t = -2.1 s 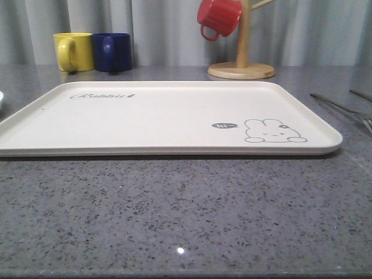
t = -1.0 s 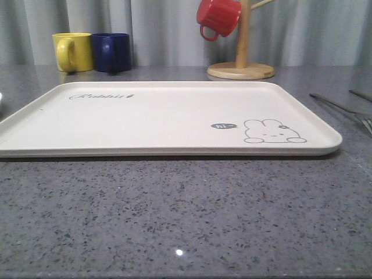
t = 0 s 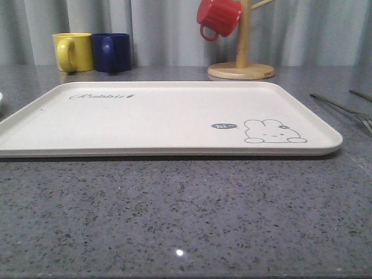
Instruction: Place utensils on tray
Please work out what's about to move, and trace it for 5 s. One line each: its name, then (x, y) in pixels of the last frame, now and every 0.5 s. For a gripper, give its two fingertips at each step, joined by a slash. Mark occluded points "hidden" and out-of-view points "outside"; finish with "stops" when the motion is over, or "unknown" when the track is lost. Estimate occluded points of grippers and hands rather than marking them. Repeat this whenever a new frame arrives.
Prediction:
white plate: (1, 100) (1, 100) (1, 100) (1, 100) (5, 99) (18, 55) (63, 56) (95, 95) (99, 107) stops
robot's left gripper: outside outside outside outside outside outside outside (10, 54)/(12, 53) outside/(0, 7) outside outside

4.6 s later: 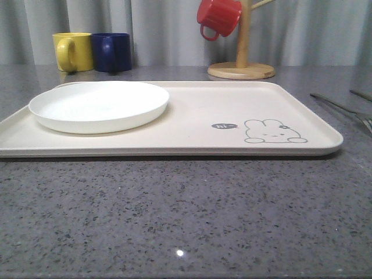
metal fork: (349, 111) (349, 111) (349, 111) (349, 111) (349, 111) (349, 111) (349, 111) (349, 111) (324, 72) (254, 77) (212, 100)
robot's right gripper: outside outside outside outside outside outside (353, 48)/outside (319, 103)/(340, 106) (324, 87)/(327, 87) (223, 52)/(227, 53) (197, 92)/(201, 93)

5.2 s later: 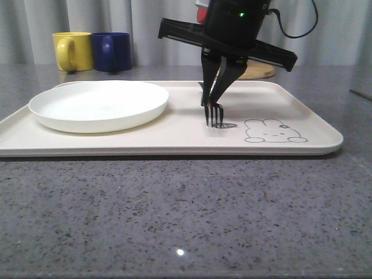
metal fork: (211, 106) (205, 116) stops
metal chopsticks: (362, 95) (362, 95) (362, 95) (362, 95) (362, 95) (362, 95) (324, 89) (262, 78) (250, 107) (251, 113) (252, 116)
robot's right gripper: (197, 92)/(201, 93) (189, 98)/(207, 104) (216, 56)/(245, 60) (326, 43)/(357, 43) outside outside (369, 71)/outside (253, 65)/(262, 67) (238, 104)/(247, 106) (233, 105)/(254, 109) (290, 34)/(317, 33)

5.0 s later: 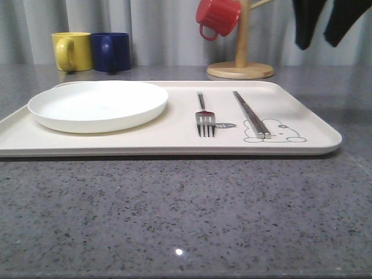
metal spoon: hidden hidden hidden hidden (353, 42) (320, 78) (291, 109) (288, 115) stops
robot's right gripper: (290, 34)/(317, 33) outside outside outside outside (286, 61)/(290, 61) (271, 96)/(275, 97) (261, 93)/(280, 96) (316, 7)/(316, 7) outside outside

